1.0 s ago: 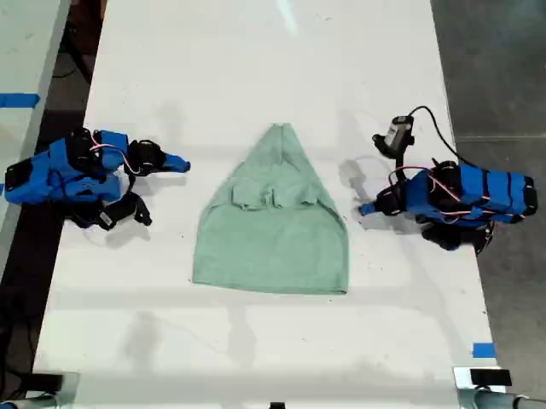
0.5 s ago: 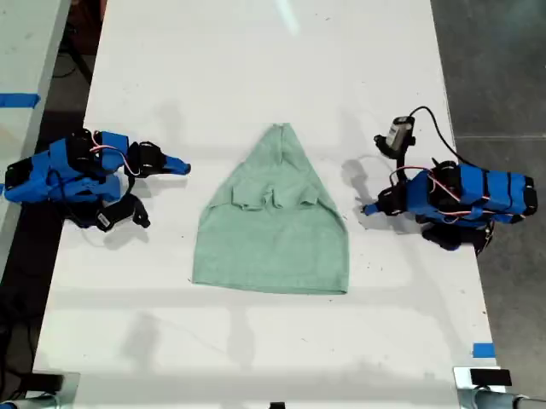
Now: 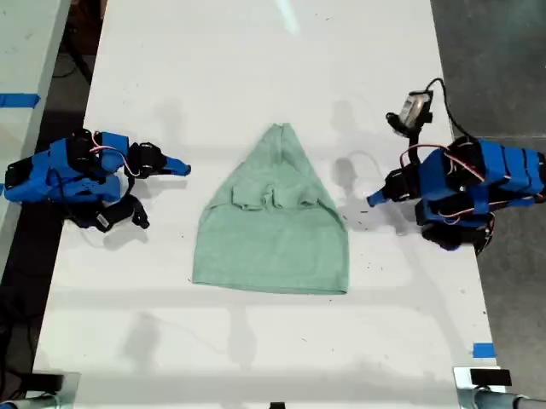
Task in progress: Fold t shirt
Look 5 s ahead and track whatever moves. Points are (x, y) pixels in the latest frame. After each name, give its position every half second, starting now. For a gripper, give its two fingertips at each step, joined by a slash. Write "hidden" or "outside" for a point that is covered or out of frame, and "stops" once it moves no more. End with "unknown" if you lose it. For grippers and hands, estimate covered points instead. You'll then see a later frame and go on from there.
robot's right gripper: (367, 203)/(368, 203) (345, 232)/(354, 232) (344, 245)/(362, 246) (345, 243)/(347, 243) (321, 232)/(323, 232) (285, 247)/(287, 246) (280, 238)/(294, 231) (356, 201)/(358, 201) (367, 212)/(369, 212) stops

